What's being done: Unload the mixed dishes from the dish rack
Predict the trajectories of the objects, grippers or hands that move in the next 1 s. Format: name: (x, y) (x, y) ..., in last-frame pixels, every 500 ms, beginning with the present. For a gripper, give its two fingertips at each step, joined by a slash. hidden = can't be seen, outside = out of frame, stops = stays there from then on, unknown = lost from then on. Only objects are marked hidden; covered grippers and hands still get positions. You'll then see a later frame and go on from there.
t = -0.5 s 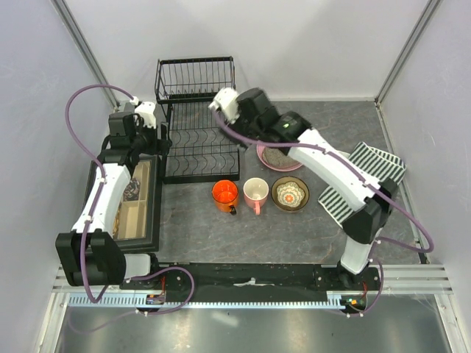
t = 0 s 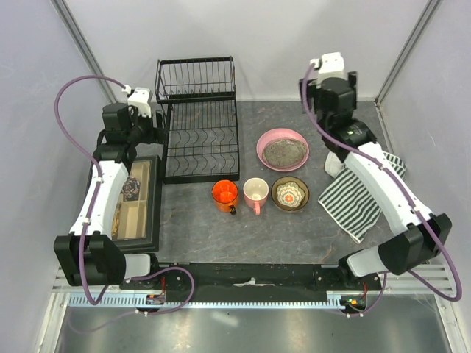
robot's left gripper: (147, 125)/(167, 128) (144, 112)/(165, 116) (143, 108)/(165, 112)
robot's right gripper: (312, 94)/(342, 90) (326, 86)/(357, 87) (325, 85)/(357, 87)

